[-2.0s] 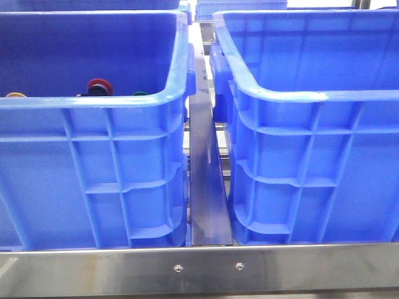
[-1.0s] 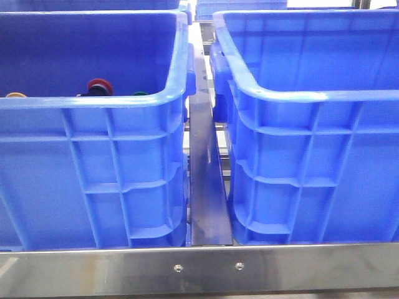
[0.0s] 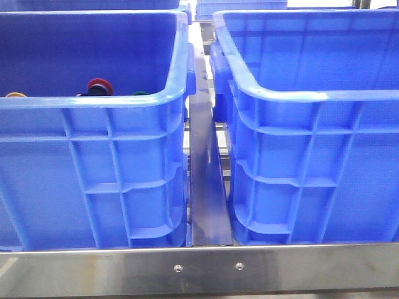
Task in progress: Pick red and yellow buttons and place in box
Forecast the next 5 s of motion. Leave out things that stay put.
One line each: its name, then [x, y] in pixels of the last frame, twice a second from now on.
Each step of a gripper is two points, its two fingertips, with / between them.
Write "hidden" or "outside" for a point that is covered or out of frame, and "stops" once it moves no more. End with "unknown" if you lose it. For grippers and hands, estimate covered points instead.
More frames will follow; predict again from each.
red push button: [92, 98] [92, 98] [92, 98] [92, 98] [92, 98] [86, 87] [76, 46] hidden hidden hidden hidden
left gripper: outside outside [23, 53]/[78, 51] [57, 87]/[110, 86] [60, 104]/[106, 103] [63, 104]/[95, 103] [55, 63]/[81, 63] outside outside outside outside

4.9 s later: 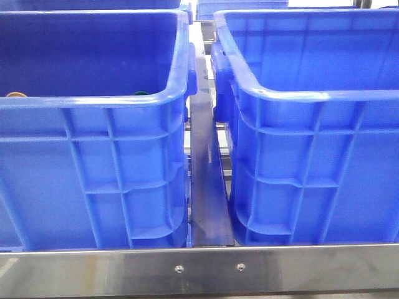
red push button: hidden hidden hidden hidden hidden hidden hidden hidden [329, 71] [327, 83] [326, 92]
right gripper: outside outside outside outside outside outside outside outside [313, 62]/[330, 64] [310, 76]/[328, 77] [303, 80]/[331, 81]

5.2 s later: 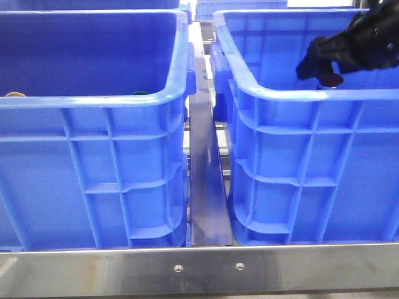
yellow push button: [11, 110] [11, 110] [11, 110] [11, 110] [11, 110] [11, 110] [11, 110] [11, 110] [9, 95] [7, 63] hidden
left gripper: outside outside outside outside outside outside [0, 102]/[31, 101] [0, 115]/[28, 114] [0, 110]/[19, 109] [0, 79]/[10, 79] outside

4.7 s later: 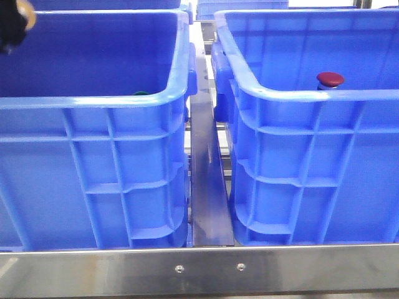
yellow push button: [12, 27] hidden hidden hidden hidden [372, 3] [373, 4] hidden hidden hidden [391, 73]

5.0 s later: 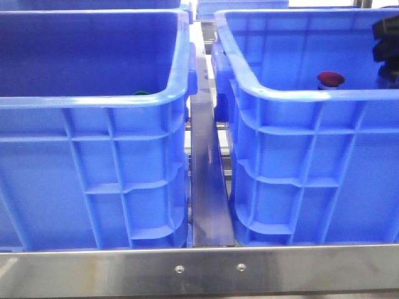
yellow push button: [391, 73] [388, 87] stops
right gripper: [376, 59]/[395, 62] [368, 80]/[389, 82] [375, 64]/[392, 66] [386, 38]/[396, 40] [393, 22]/[398, 25] outside outside outside outside outside outside

